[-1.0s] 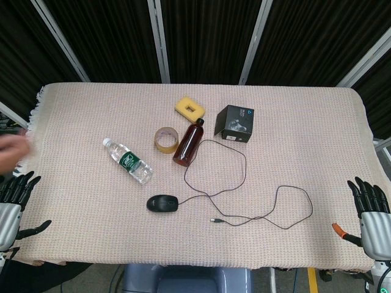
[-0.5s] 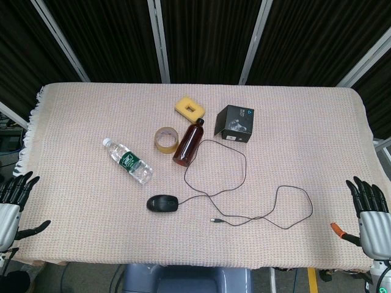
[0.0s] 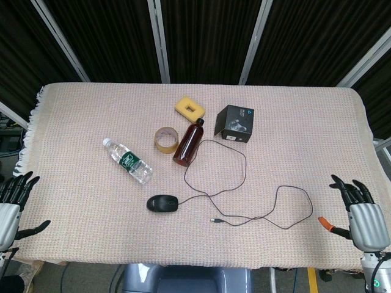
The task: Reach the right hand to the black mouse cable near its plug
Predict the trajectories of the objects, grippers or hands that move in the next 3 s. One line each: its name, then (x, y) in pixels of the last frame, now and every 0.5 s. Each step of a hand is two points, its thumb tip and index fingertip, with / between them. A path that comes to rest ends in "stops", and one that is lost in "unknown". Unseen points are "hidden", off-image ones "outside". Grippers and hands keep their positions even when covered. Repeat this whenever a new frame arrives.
right robot hand: (319, 217)/(332, 175) (271, 212)/(271, 195) (229, 222)/(228, 209) (216, 226)/(216, 217) (216, 223)/(216, 215) (216, 225)/(217, 221) (215, 225)/(216, 222)

